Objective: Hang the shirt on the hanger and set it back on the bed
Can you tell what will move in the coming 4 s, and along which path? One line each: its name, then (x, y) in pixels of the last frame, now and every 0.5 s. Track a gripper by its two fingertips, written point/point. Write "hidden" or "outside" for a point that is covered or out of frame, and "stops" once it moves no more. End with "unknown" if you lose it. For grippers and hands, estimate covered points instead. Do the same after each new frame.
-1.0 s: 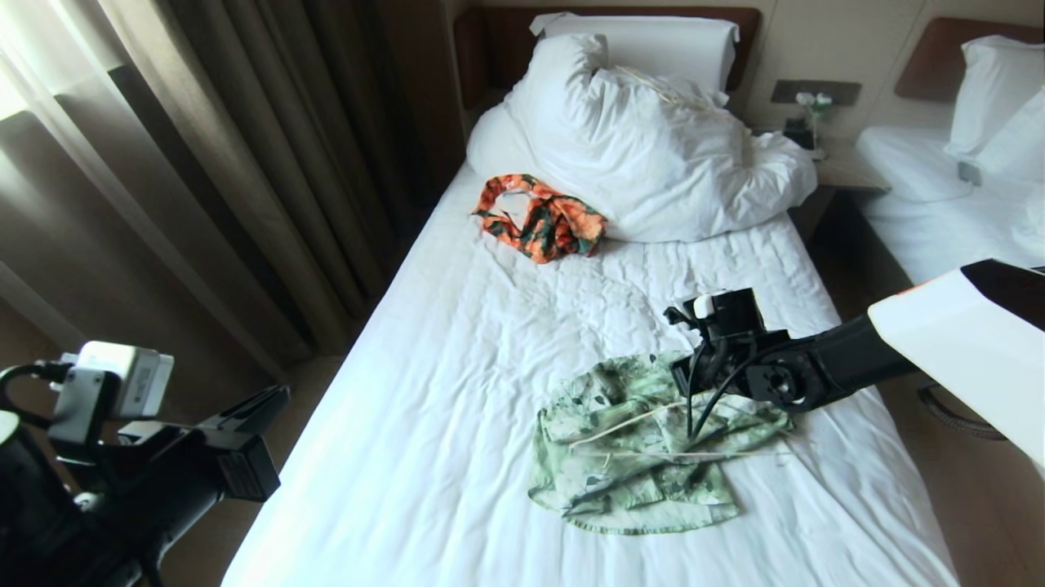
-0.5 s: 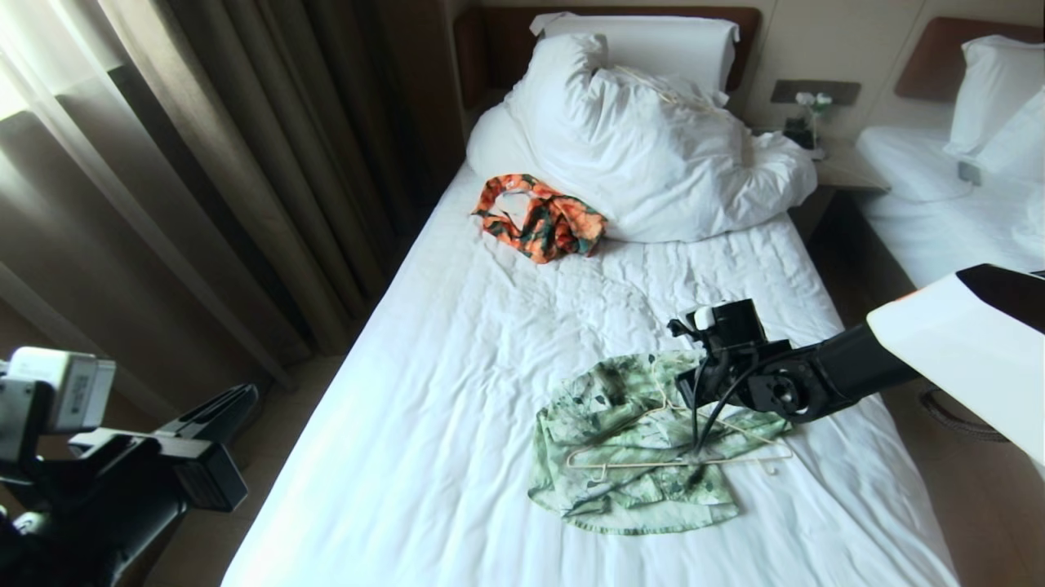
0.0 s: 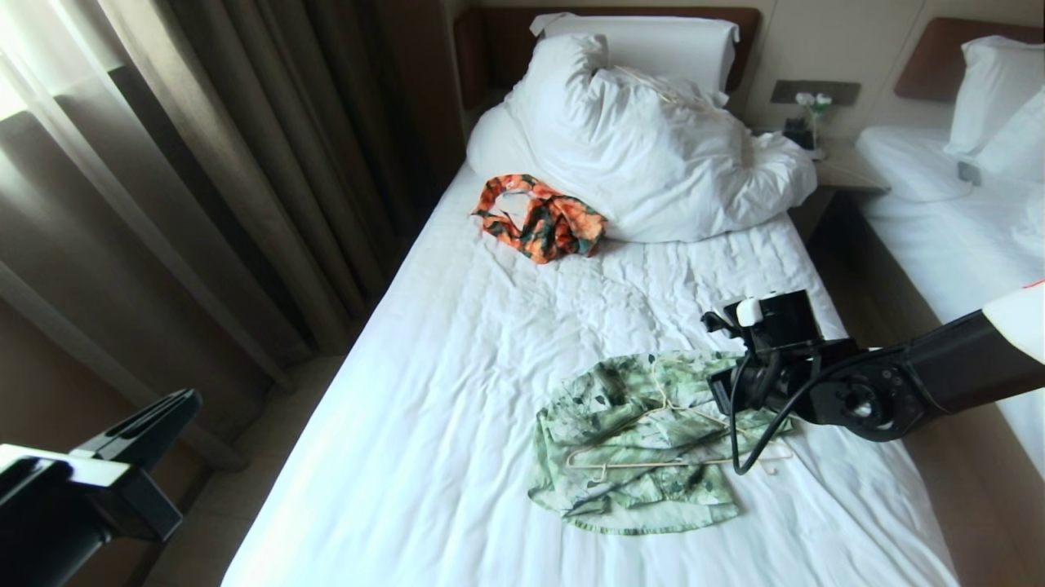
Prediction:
robot's left gripper: (198, 400)/(200, 400) (103, 439)/(105, 439) outside outside outside outside stops
robot's right gripper: (733, 377)/(735, 376) (795, 328)/(796, 327) (1043, 264)/outside outside outside outside outside outside outside

